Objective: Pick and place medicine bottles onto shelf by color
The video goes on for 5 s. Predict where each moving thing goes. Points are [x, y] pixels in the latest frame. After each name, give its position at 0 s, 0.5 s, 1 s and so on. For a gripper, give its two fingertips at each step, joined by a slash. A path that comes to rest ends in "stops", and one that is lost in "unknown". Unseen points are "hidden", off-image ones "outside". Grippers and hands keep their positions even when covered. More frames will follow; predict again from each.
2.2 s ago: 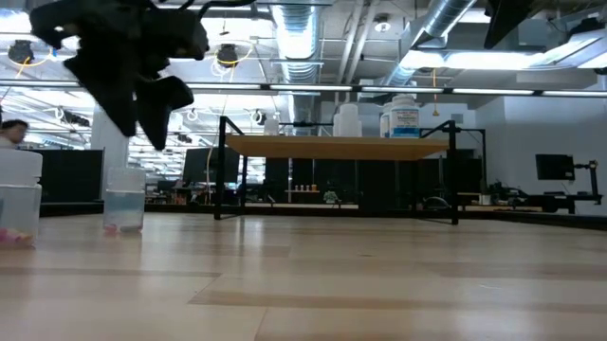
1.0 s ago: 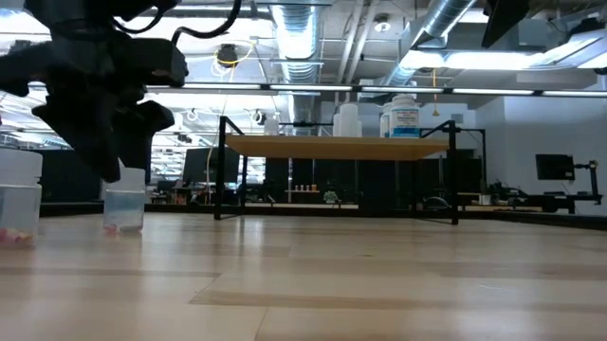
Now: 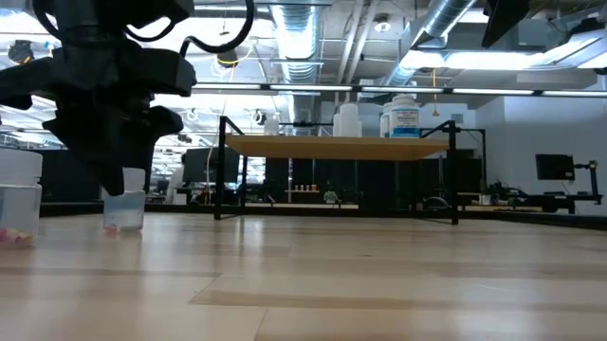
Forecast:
clear pill bottle with white cap: [124, 201] [220, 113] [261, 111] [272, 114] [269, 119] [269, 122] stops
robot's left gripper: [144, 193]/[120, 195] [224, 111]/[213, 110] [272, 94]/[272, 95] [278, 109]/[277, 109] [270, 115]/[270, 114] [271, 117]/[271, 117] [284, 111]/[284, 111] [280, 73]/[274, 70] [211, 74]/[197, 59] [117, 75]/[88, 54] [52, 71]/[5, 45]
robot's right gripper: [493, 31]/[485, 48] [493, 31]/[485, 48] [493, 31]/[485, 47] [494, 32]/[486, 48] [494, 32]/[486, 48] [494, 32]/[486, 48] [493, 31]/[485, 48] [493, 31]/[485, 47] [470, 33]/[464, 50] [491, 48]/[480, 61] [510, 22]/[493, 41]

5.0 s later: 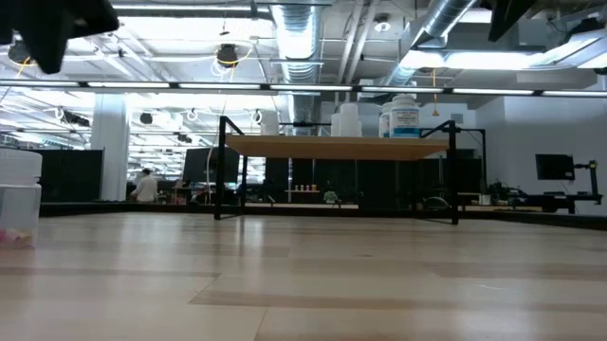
clear pill bottle with white cap: [11, 199] [11, 199] [11, 199] [11, 199] [4, 199] [69, 163] [176, 115] [261, 91] [260, 107] [265, 118] [267, 120]
robot's left gripper: [52, 71]/[5, 45] [28, 131]/outside [52, 134]/[2, 126] [44, 155]/outside [26, 183]/outside [42, 180]/[2, 182] [217, 102]/[205, 98] [260, 90]/[256, 87] [263, 103]/[260, 101] [265, 114]/[262, 113] [270, 113]/[265, 114]
robot's right gripper: [510, 22]/[493, 41] [508, 22]/[492, 41] [508, 22]/[492, 41] [508, 22]/[492, 41] [508, 22]/[491, 41] [508, 22]/[491, 41] [511, 24]/[494, 42] [527, 32]/[507, 48] stops

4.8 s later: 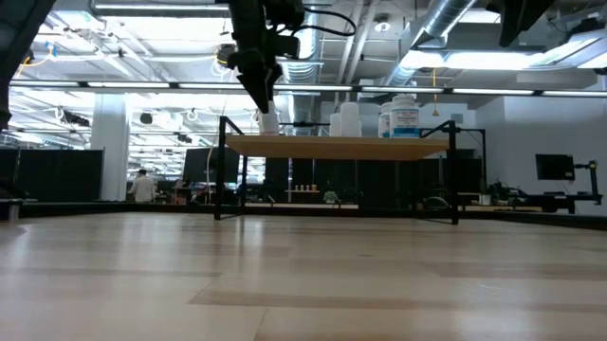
robot's left gripper: [269, 113]/[265, 114] [273, 112]/[268, 113] [275, 93]/[270, 94] [260, 61]/[254, 54] [261, 53]/[257, 44] [256, 37]/[255, 35] [183, 22]/[183, 22] [196, 62]/[196, 62] [170, 70]/[170, 70] [164, 71]/[164, 71] [152, 97]/[152, 97]
robot's right gripper: [523, 30]/[504, 47] [524, 30]/[505, 47] [523, 30]/[504, 47] [445, 33]/[444, 36] [394, 20]/[406, 20] [383, 50]/[395, 49] [386, 46]/[398, 45] [386, 44]/[397, 44] [376, 33]/[387, 35] [362, 75]/[370, 77] [364, 91]/[372, 93]

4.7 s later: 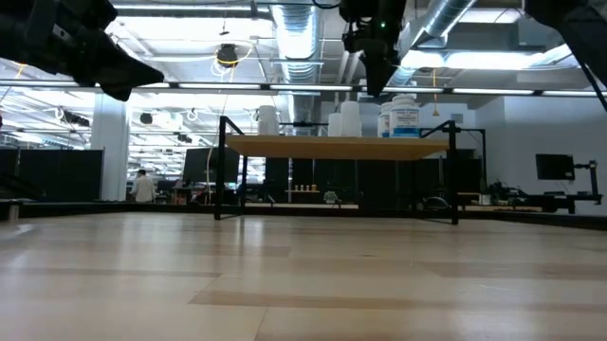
robot's left gripper: [162, 78]/[162, 78] [152, 96]/[152, 96] [151, 100]/[151, 100] stops
robot's right gripper: [370, 96]/[376, 97] [363, 86]/[370, 87] [358, 86]/[366, 88] [358, 97]/[360, 98] [367, 114]/[367, 114] [370, 125]/[370, 125] [364, 124]/[364, 124] [352, 119]/[352, 119] [361, 124]/[362, 124] [351, 126]/[352, 126] [355, 121]/[356, 121]

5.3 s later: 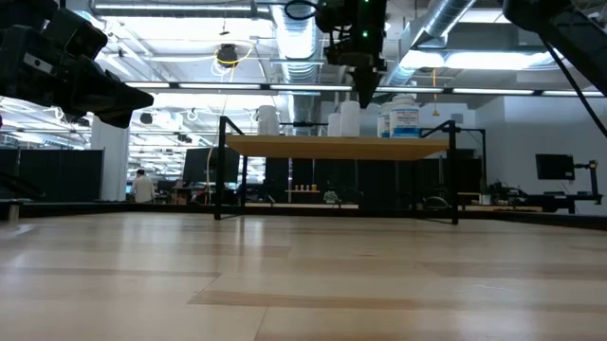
robot's right gripper: [364, 109]/[365, 109] [355, 99]/[355, 99] [359, 73]/[359, 73] [398, 59]/[398, 59] [372, 108]/[372, 108] [348, 121]/[348, 121] [348, 122]/[348, 122] [365, 90]/[365, 90] [371, 112]/[371, 112] [383, 115]/[383, 115] [381, 91]/[381, 91]

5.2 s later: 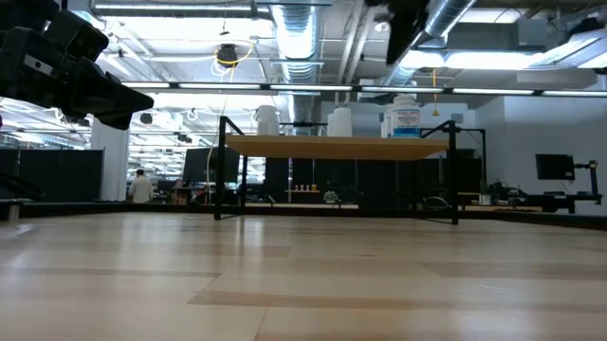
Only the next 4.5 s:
robot's right gripper: [387, 67]/[387, 67] outside [469, 33]/[469, 34] [464, 88]/[464, 89] [477, 108]/[477, 108] stops

